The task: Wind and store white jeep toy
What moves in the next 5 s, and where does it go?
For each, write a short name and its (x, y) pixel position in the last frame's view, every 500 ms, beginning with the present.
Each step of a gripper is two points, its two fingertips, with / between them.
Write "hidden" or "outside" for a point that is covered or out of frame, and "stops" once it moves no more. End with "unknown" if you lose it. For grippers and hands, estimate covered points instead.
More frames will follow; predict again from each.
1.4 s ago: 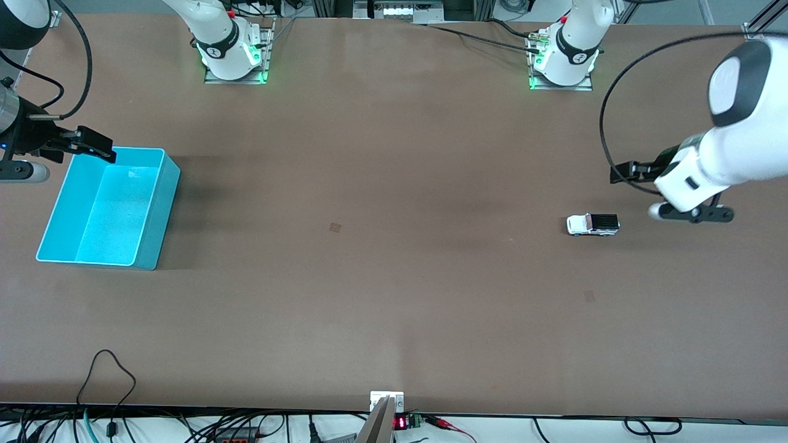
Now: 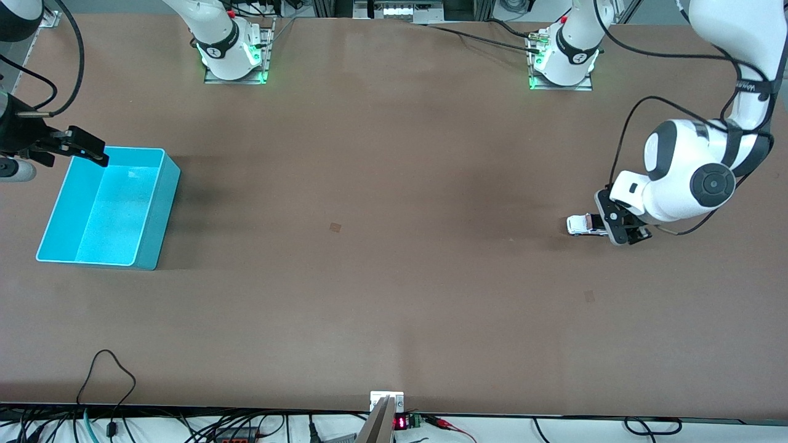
robot's left gripper: (605, 200)/(619, 231) (603, 210)/(603, 242) (605, 208)/(604, 239) (603, 209)/(603, 239) (602, 207)/(602, 236) (600, 210)/(600, 233) stops

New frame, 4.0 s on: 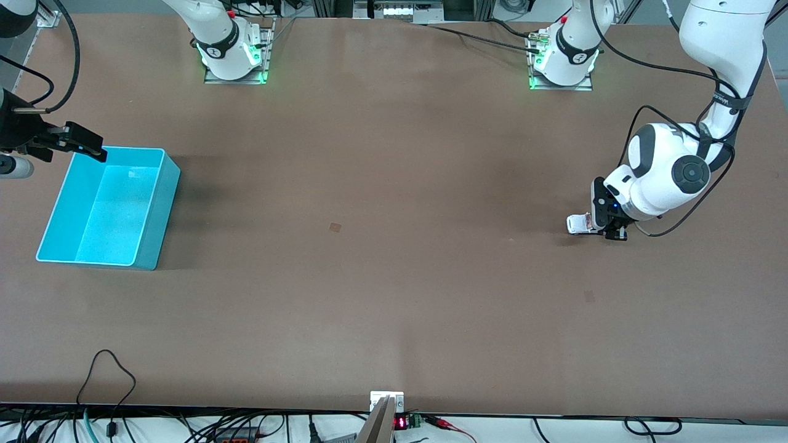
white jeep toy: (592, 224) (594, 224) (596, 224) (598, 224) (610, 224) (623, 224) (636, 225) (648, 225) (653, 225) (651, 225) (624, 224)
robot's left gripper: (600, 215)/(600, 231) (600, 215)/(601, 231) (603, 215)/(605, 231) (605, 215)/(606, 231) (618, 215)/(620, 232) (630, 216)/(631, 232) (644, 217)/(645, 233) (656, 218)/(657, 234) (665, 218)/(666, 234) (662, 215)/(662, 239) (669, 205)/(665, 239)

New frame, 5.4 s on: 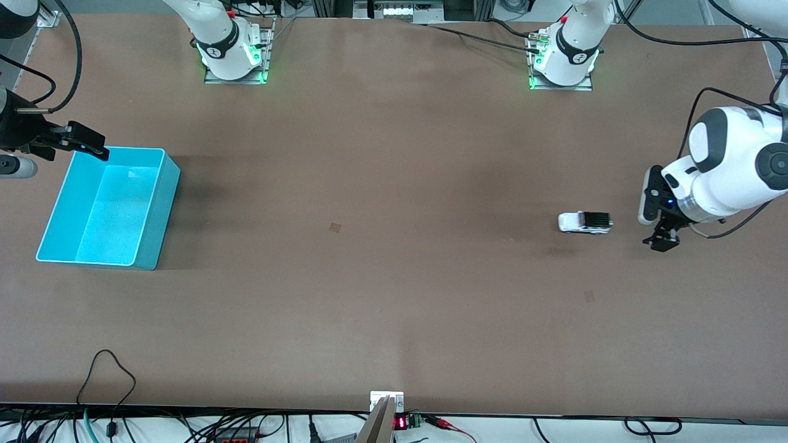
white jeep toy: (585, 221) (523, 219) (466, 216) (384, 213) (325, 210) (285, 208) (281, 208) stops
robot's left gripper: (650, 208)/(645, 241) (623, 209)/(619, 243) (581, 209)/(592, 243) (565, 219)/(594, 247) (601, 234)/(639, 250) (649, 224)/(695, 229) (659, 200)/(706, 202) (665, 190)/(712, 191) (674, 179)/(722, 179) (674, 171)/(722, 169) (665, 175)/(713, 174)
robot's right gripper: (56, 156)/(104, 156) (56, 156)/(105, 156) (56, 156)/(105, 156) (57, 156)/(106, 156) (81, 165)/(128, 164) (133, 177)/(175, 172) (151, 180)/(189, 173) (173, 175)/(204, 155) (234, 183)/(249, 152) (262, 201)/(266, 169) (272, 209)/(274, 179)

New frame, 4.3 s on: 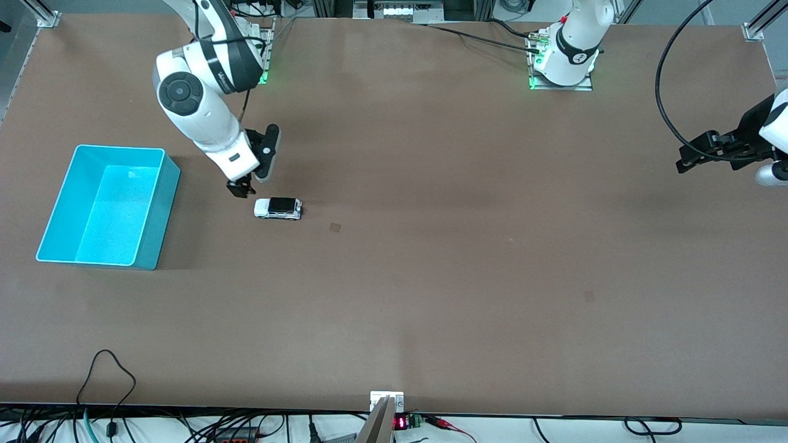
white jeep toy: (278, 208) (278, 208) (278, 208) (278, 208) (270, 207) (262, 206) (234, 203) (189, 199) (144, 194) (121, 191) (122, 190)
robot's left gripper: (680, 168)/(729, 166) (667, 175)/(715, 174) (665, 177)/(713, 176) (666, 178)/(714, 178) (666, 181)/(714, 180) (669, 181)/(717, 180) (668, 181)/(716, 180) (666, 181)/(714, 180) (671, 182)/(719, 181) (667, 185)/(714, 183) (672, 188)/(719, 187)
robot's right gripper: (251, 192)/(260, 160) (268, 206)/(271, 175) (277, 214)/(279, 184) (281, 220)/(283, 191) (282, 218)/(284, 201) (273, 224)/(276, 207) (231, 213)/(243, 198) (173, 218)/(192, 208) (130, 207)/(151, 202) (103, 193)/(123, 191) (106, 195)/(125, 194)

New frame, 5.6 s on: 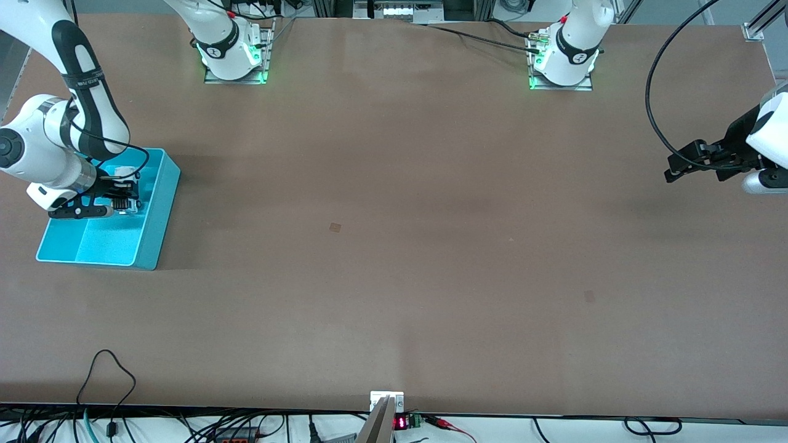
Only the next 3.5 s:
robot's right gripper: (117, 196)/(135, 196) (117, 197)/(138, 196) (109, 197)/(142, 196) (90, 196)/(126, 193) (57, 189)/(98, 185) (42, 168)/(88, 162) (42, 148)/(90, 136) (37, 143)/(88, 131)

